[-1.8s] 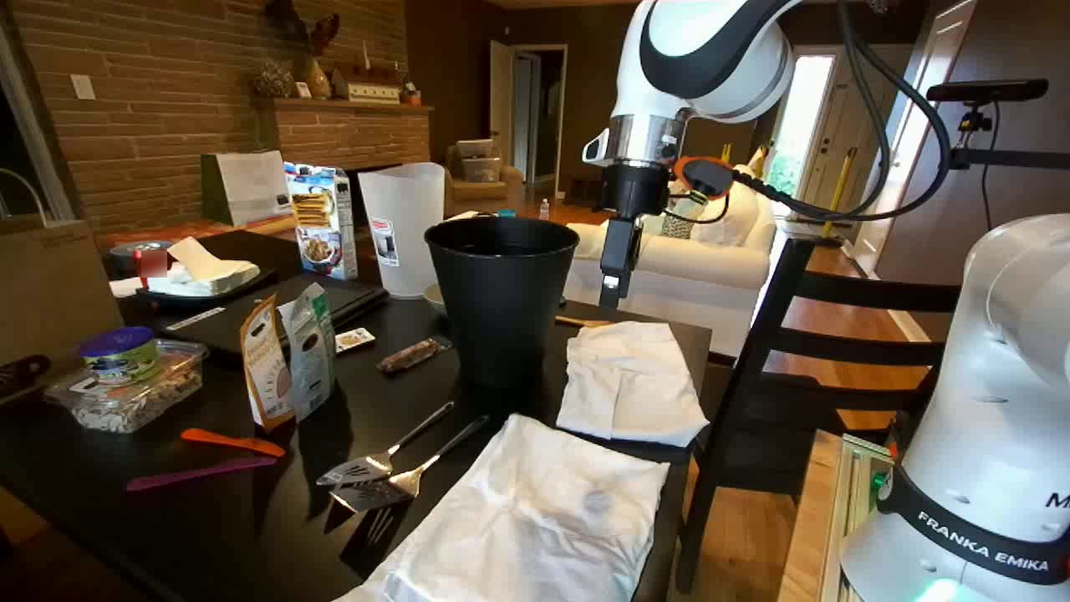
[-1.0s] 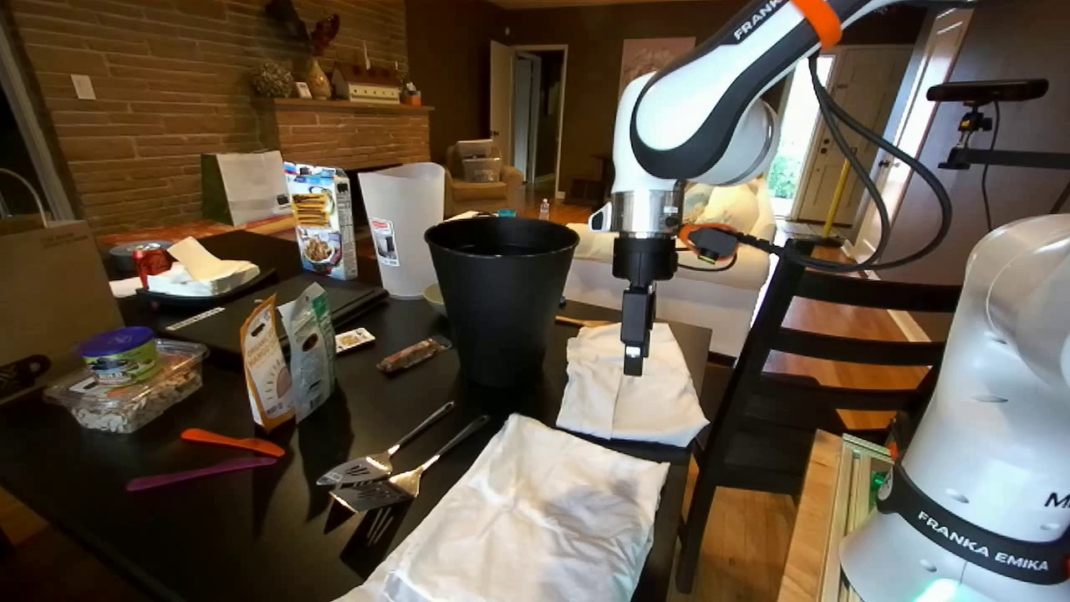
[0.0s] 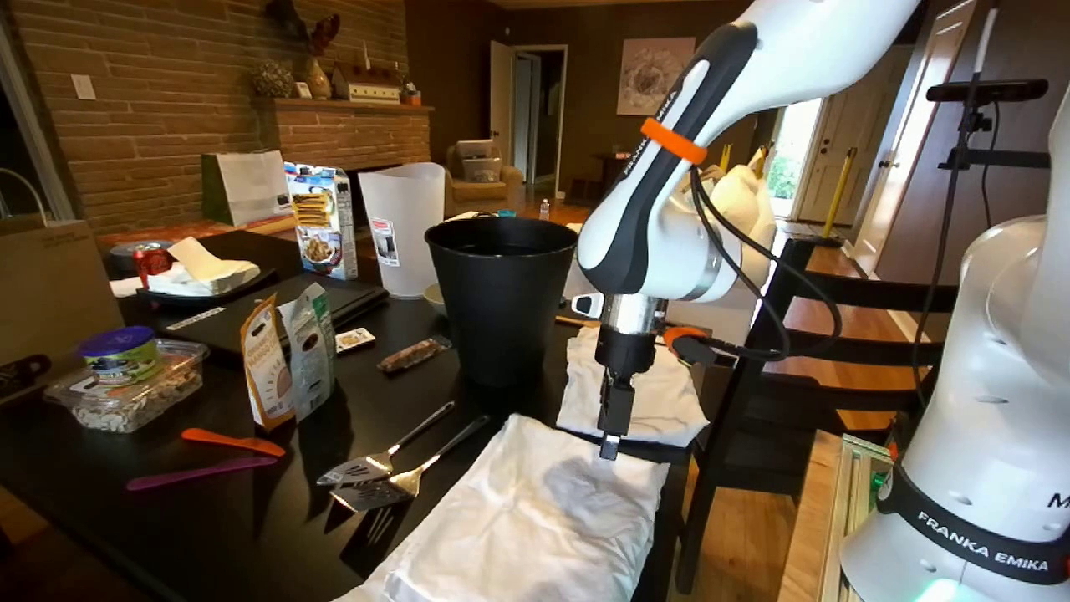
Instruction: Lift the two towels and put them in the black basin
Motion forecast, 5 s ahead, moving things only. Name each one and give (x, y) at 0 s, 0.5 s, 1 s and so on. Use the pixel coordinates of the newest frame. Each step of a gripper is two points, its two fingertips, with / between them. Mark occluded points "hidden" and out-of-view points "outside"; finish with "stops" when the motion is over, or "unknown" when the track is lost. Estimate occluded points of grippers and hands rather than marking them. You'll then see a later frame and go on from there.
large white towel: (527, 528) (527, 528) (526, 529) (525, 530) (518, 499) (510, 467) (499, 426) (473, 337) (468, 318) (464, 300) (459, 280)
gripper: (605, 429)/(608, 456) (612, 441)/(615, 473) (625, 467)/(622, 489) (621, 480)/(621, 484) (602, 434)/(602, 435) (569, 374)/(569, 376) (521, 297)/(522, 299) (485, 232)/(485, 233) (481, 218)/(481, 219) (477, 214)/(478, 215) (467, 165)/(468, 166)

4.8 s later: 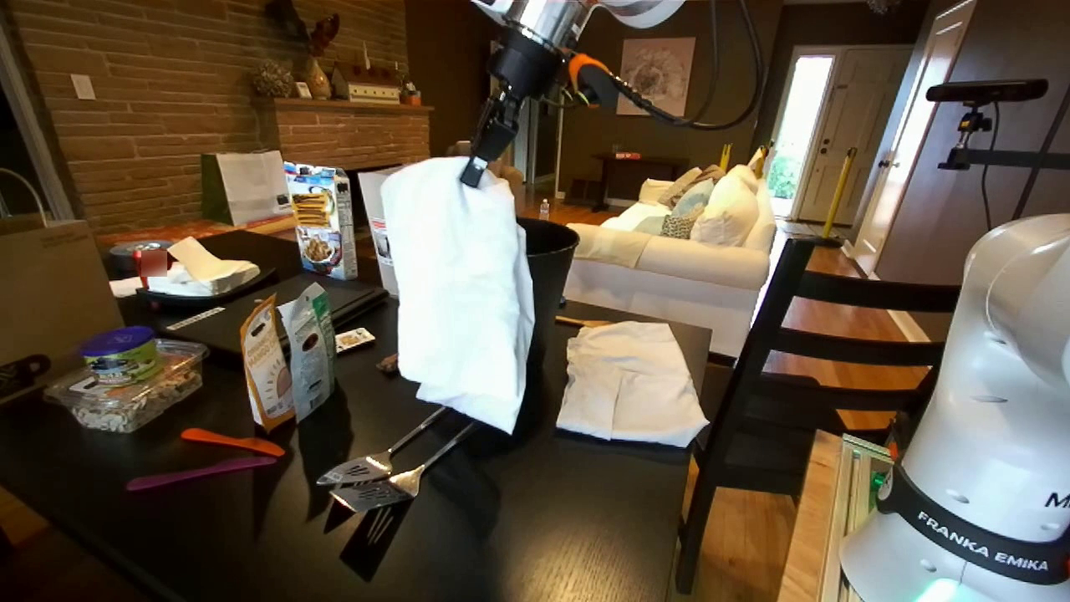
large white towel: (461, 289) (456, 265) (451, 240) (445, 222) (433, 282) (442, 311) stops
gripper: (469, 184)/(470, 185) (455, 140)/(455, 141) (449, 132)/(449, 133) (477, 116)/(476, 117) (489, 126)/(487, 137) (500, 107)/(497, 129) (559, 112)/(562, 129) (610, 120)/(621, 127) (668, 158)/(684, 160) (676, 170)/(693, 172) (697, 209)/(709, 221)

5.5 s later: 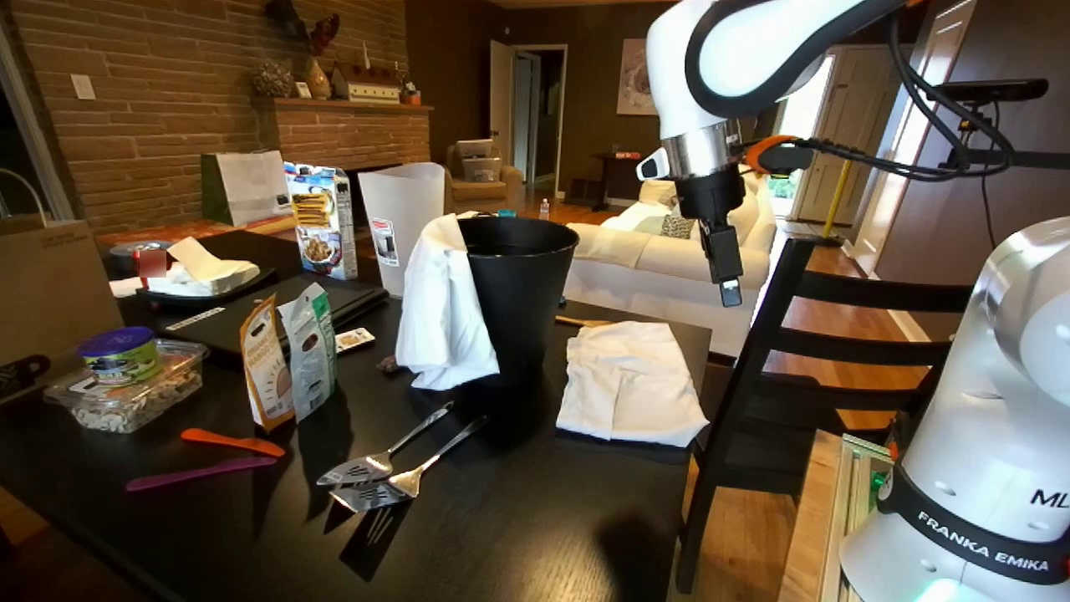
small off-white towel: (629, 385) (629, 385) (629, 385) (629, 385) (629, 385) (630, 385) (636, 369) (641, 352) (641, 322) (636, 291) (634, 264)
gripper: (721, 279)/(731, 301) (695, 306)/(702, 332) (681, 337)/(686, 366) (663, 372)/(667, 405) (654, 405)/(658, 440) (655, 418)/(656, 435) (650, 408)/(650, 410) (666, 360)/(666, 362) (664, 281)/(663, 282) (653, 230)/(652, 231) (648, 184)/(646, 185)

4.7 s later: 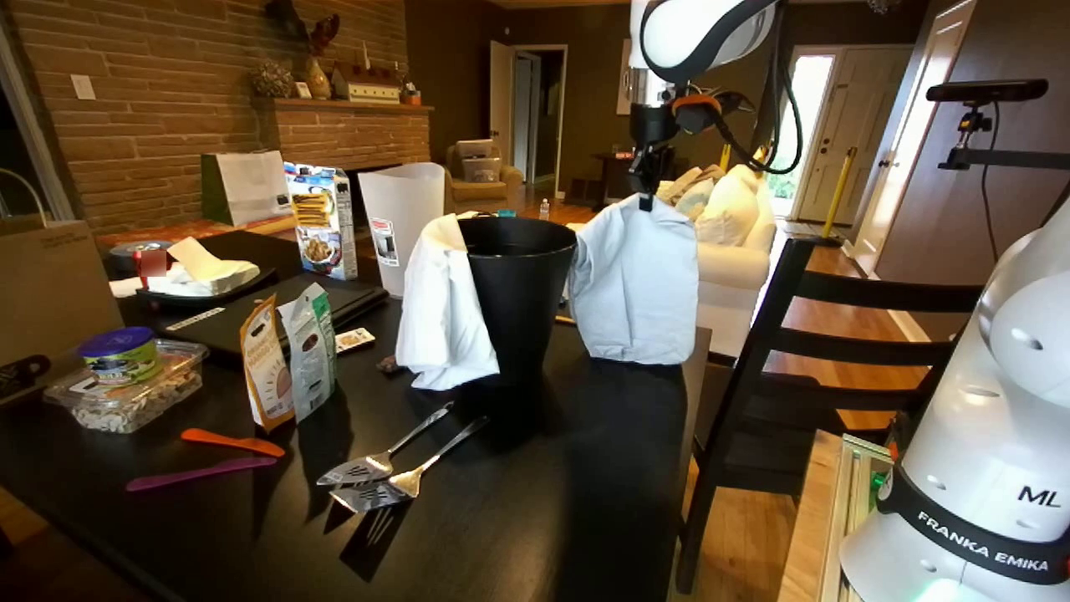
small off-white towel: (634, 283) (634, 247) (621, 220) (597, 211) (570, 221) (557, 236) (551, 240) (539, 226) (544, 230) (549, 222) (555, 209)
gripper: (649, 207)/(647, 208) (647, 166)/(646, 167) (635, 131)/(633, 132) (611, 123)/(609, 124) (559, 145)/(557, 145) (531, 179)/(529, 179) (512, 192)/(511, 192) (501, 169)/(499, 170) (516, 173)/(514, 173) (529, 153)/(527, 154) (554, 132)/(552, 133)

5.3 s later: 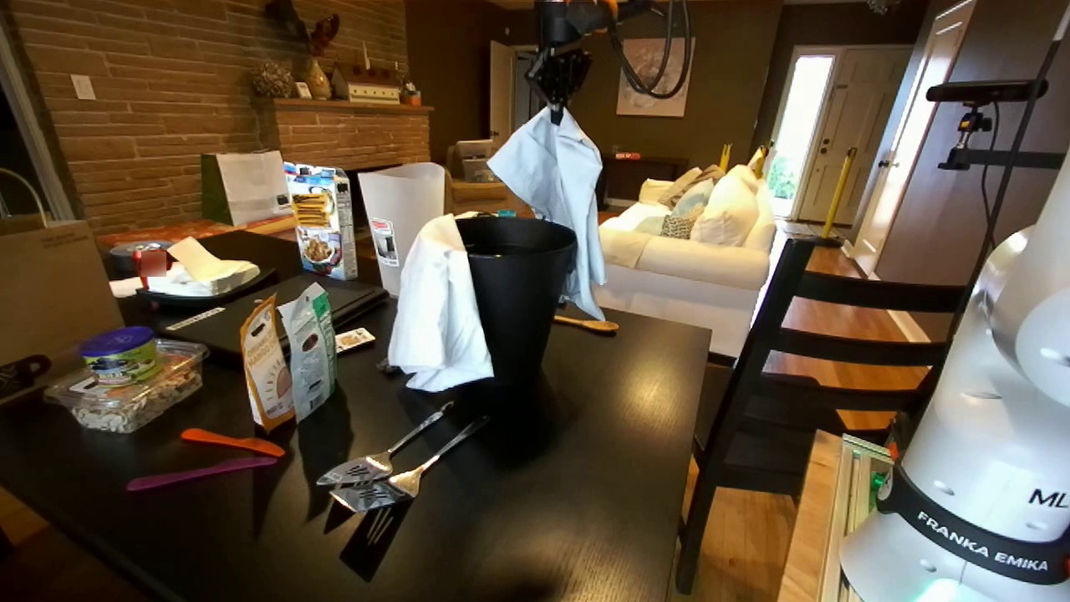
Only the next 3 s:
small off-white towel: (558, 201) (546, 192) (541, 211) (545, 229) (549, 245) (560, 257) (562, 259)
gripper: (561, 120)/(559, 121) (542, 110)/(541, 111) (521, 153)/(519, 154) (521, 171)/(519, 172) (521, 192)/(512, 197) (528, 191)/(502, 207) (537, 176)/(505, 194)

